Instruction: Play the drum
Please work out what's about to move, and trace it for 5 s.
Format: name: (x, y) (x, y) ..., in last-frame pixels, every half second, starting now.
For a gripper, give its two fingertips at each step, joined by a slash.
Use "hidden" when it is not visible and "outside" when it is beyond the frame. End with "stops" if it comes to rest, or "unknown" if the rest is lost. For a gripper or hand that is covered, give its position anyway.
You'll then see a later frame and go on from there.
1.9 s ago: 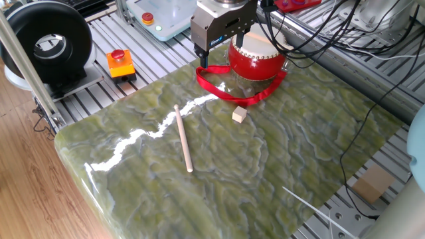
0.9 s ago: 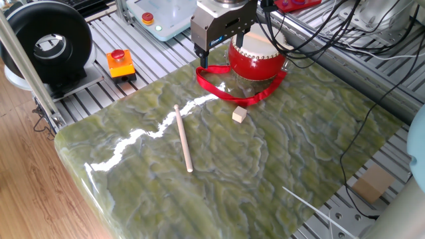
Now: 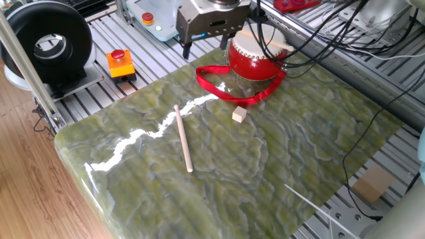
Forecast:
gripper: (203, 51)/(205, 50) (193, 49)/(196, 48) (197, 55)/(200, 54) (194, 71)/(197, 71) (187, 77)/(190, 77) (190, 73)/(193, 72) (191, 72)/(194, 72) (184, 71)/(187, 71) (188, 74)/(191, 73) (178, 89)/(181, 89) (171, 110)/(175, 110)

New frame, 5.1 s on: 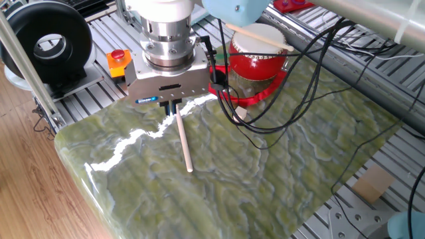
gripper: (170, 110)/(173, 109) (169, 94)/(172, 93) (179, 86)/(182, 86) (178, 85)/(181, 84) (173, 82)/(176, 81) (164, 75)/(167, 75) (167, 93)/(169, 93) (172, 104)/(174, 104) (172, 103)/(175, 102) (170, 106)/(172, 105) (169, 110)/(172, 110)

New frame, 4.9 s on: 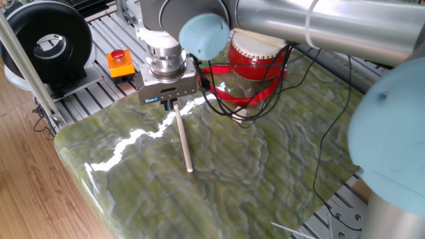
wooden drumstick: (183, 138) (183, 138) (183, 138) (183, 138) (183, 138) (191, 136) (196, 136) (193, 136) stops
gripper: (168, 108)/(171, 108) (175, 119)/(178, 119) (174, 129)/(177, 129) (179, 127)/(182, 126) (178, 126)/(181, 126) (178, 125)/(181, 125) (179, 124)/(182, 124) (189, 123)/(192, 122) (191, 122)/(194, 122) (184, 123)/(200, 121) (185, 127)/(201, 125)

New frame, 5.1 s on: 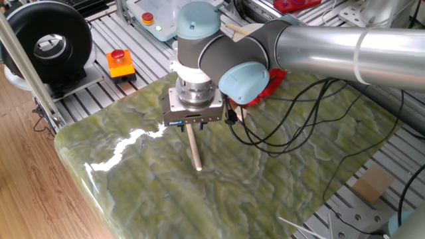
wooden drumstick: (192, 137) (192, 137) (191, 137) (191, 137) (190, 136) (190, 136) (191, 137) (191, 135) (194, 124) (198, 108) (205, 90)
gripper: (185, 129)/(201, 128) (186, 133)/(194, 133) (186, 133)/(194, 132) (187, 132)/(195, 132) (185, 132)/(193, 132) (187, 133)/(192, 132) (190, 133)/(192, 133) (190, 132)/(193, 132) (192, 123)/(195, 122) (196, 103)/(199, 103) (202, 85)/(205, 85)

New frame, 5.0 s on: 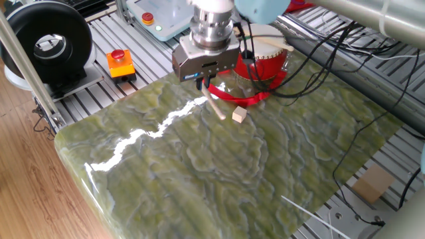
wooden drumstick: (205, 90) (209, 84) (211, 84) (212, 85) (211, 84) (207, 82) (199, 89) (199, 86) (210, 72) (234, 54) (268, 49)
gripper: (202, 86)/(204, 85) (206, 81)/(208, 80) (208, 81)/(211, 80) (210, 82)/(212, 81) (209, 81)/(212, 80) (205, 81)/(207, 80) (195, 84)/(198, 83) (191, 87)/(194, 87) (205, 67)/(207, 66) (235, 52)/(236, 51) (263, 49)/(264, 47)

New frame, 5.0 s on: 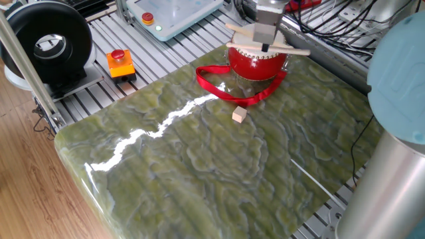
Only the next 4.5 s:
wooden drumstick: (268, 49) (264, 53) (256, 54) (257, 51) (266, 38) (266, 31) (263, 33) (259, 36) (256, 37) (253, 40)
gripper: (264, 49)/(264, 47) (258, 53)/(259, 52) (251, 53)/(252, 52) (252, 49)/(254, 48) (263, 35)/(264, 34) (262, 32)/(263, 30) (261, 33)/(262, 32) (254, 35)/(255, 34) (251, 36)/(252, 35) (248, 41)/(249, 39)

